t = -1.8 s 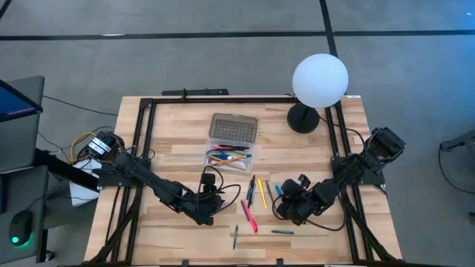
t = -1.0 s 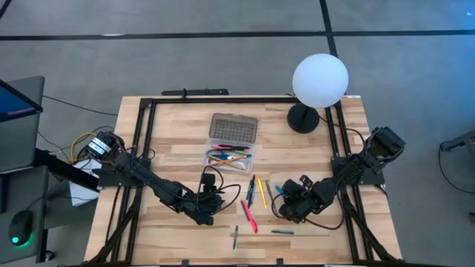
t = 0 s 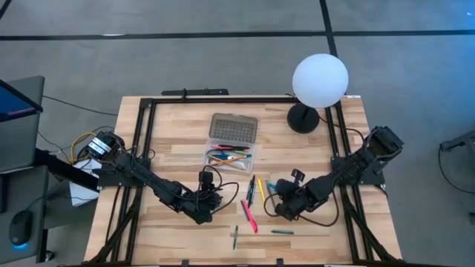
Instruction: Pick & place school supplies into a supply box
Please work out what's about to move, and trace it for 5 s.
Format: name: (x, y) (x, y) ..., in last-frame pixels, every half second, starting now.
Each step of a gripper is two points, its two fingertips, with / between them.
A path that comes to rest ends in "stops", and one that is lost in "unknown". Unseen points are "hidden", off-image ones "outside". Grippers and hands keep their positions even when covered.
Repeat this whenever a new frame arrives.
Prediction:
blue marker: (278, 190) (254, 169) (230, 148) (230, 151) (231, 154) (234, 154) (238, 154) stops
robot's left gripper: (223, 189)/(223, 196) (219, 192)/(219, 199) (209, 203)/(209, 210) (204, 206)/(204, 214) (204, 206)/(205, 213) (206, 202)/(207, 209) (221, 206)/(221, 213) (236, 211)/(233, 218) (244, 216)/(239, 222) (238, 229)/(233, 234) (236, 233)/(231, 236)
robot's right gripper: (278, 190)/(279, 189) (251, 168)/(251, 166) (232, 152)/(233, 150) (227, 152)/(228, 149) (230, 157)/(230, 154) (230, 165)/(230, 155) (250, 174)/(249, 164) (270, 181)/(272, 172) (283, 187)/(285, 178) (284, 193)/(286, 184) (283, 191)/(285, 183)

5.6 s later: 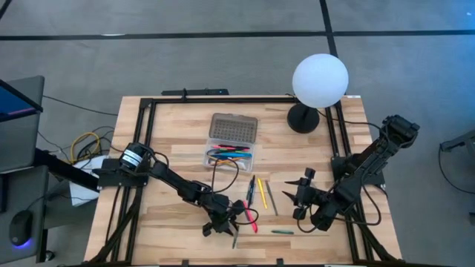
green pen: (235, 237) (235, 237) (238, 237) (241, 236) (242, 229) (241, 214) hidden hidden hidden (230, 147) (229, 147)
gray-green pen: (245, 211) (245, 211) hidden hidden hidden (240, 201) stops
robot's left gripper: (239, 232)/(235, 235) (241, 231)/(236, 235) (240, 226)/(235, 230) (239, 225)/(236, 228) (238, 220)/(238, 220) (232, 209)/(232, 209) (228, 198)/(228, 198) (221, 160)/(221, 160) (218, 149)/(218, 152) (219, 156)/(219, 162) (221, 177)/(221, 182)
robot's right gripper: (283, 191)/(285, 183) (282, 191)/(285, 183) (282, 192)/(284, 184) (282, 192)/(284, 184) (283, 193)/(285, 185) (283, 192)/(285, 184) (283, 192)/(285, 184) (283, 192)/(285, 184) (283, 192)/(285, 184) (289, 193)/(292, 186) (304, 187)/(309, 182)

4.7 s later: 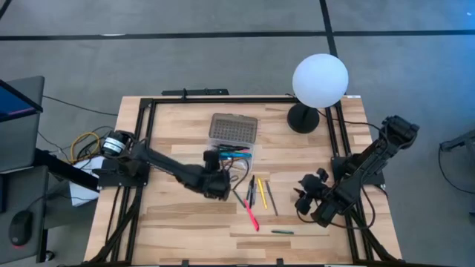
short gray pen: hidden hidden hidden hidden hidden hidden hidden hidden (248, 160) (235, 154) (227, 151)
robot's left gripper: (220, 166)/(220, 172) (220, 180)/(221, 185) (220, 181)/(221, 187) (218, 183)/(219, 189) (213, 181)/(214, 186) (211, 180)/(212, 186) (211, 180)/(212, 185) (211, 181)/(212, 187) (210, 182)/(212, 187) (209, 184)/(210, 190) (210, 187)/(212, 193)
robot's right gripper: (294, 188)/(298, 183) (305, 187)/(310, 182) (310, 187)/(316, 183) (316, 193)/(320, 190) (316, 194)/(317, 193) (312, 196)/(312, 196) (290, 202)/(290, 202) (264, 182)/(264, 182) (244, 159)/(244, 159) (236, 153)/(236, 152) (237, 156)/(238, 149)

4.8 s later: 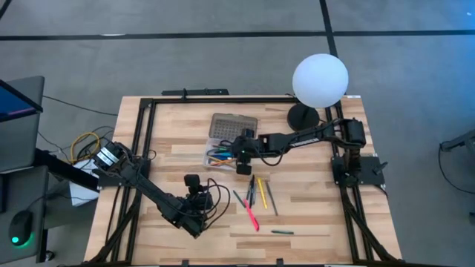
gray-green pen: (239, 199) (239, 199) (239, 199) (239, 199) (240, 199) (238, 198) (234, 197) (230, 194) hidden hidden hidden
robot's left gripper: (208, 186)/(210, 191) (222, 195)/(222, 201) (237, 197)/(235, 203) (243, 193)/(241, 198) (240, 193)/(239, 197) (230, 198)/(229, 199) (226, 199)/(225, 200) (217, 198)/(217, 199) (219, 194)/(219, 194) (224, 162)/(224, 162) (220, 144)/(220, 147)
robot's right gripper: (235, 154)/(235, 150) (242, 162)/(242, 155) (265, 168)/(266, 161) (272, 173)/(274, 167) (273, 174)/(275, 168) stops

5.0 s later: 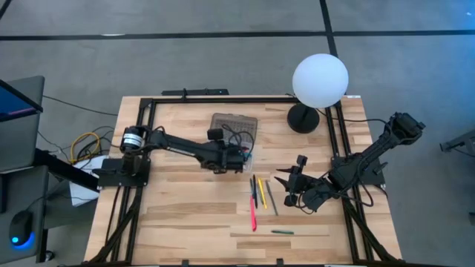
long gray pen: (272, 198) (272, 198) (272, 198) (272, 198) (272, 198) (272, 198) (272, 198) hidden hidden (265, 191) hidden
robot's left gripper: (220, 144)/(220, 147) (219, 151)/(219, 157) (214, 175)/(215, 180) (206, 187)/(208, 192) (206, 187)/(207, 193) (206, 188)/(207, 194) stops
robot's right gripper: (275, 177)/(276, 171) (275, 175)/(277, 169) (273, 178)/(275, 173) (268, 191)/(271, 187) (267, 194)/(271, 190) (269, 196)/(273, 192) (273, 200)/(276, 196) (279, 200)/(280, 200) (279, 195)/(279, 195) (275, 176)/(275, 176) (244, 156)/(244, 156)

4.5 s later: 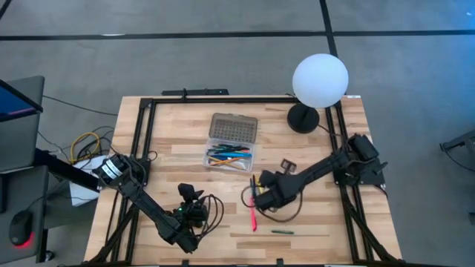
long gray pen: (265, 191) hidden hidden hidden (225, 161) (226, 169) hidden (245, 162) hidden hidden (235, 168)
robot's right gripper: (275, 176)/(275, 176) (244, 156)/(244, 156) (236, 148)/(236, 147) (232, 150)/(232, 149) (230, 152)/(231, 146) (241, 157)/(242, 150) (235, 161)/(235, 154) (246, 153)/(248, 147) (246, 157)/(249, 152) (245, 163)/(248, 158) (246, 162)/(249, 158)

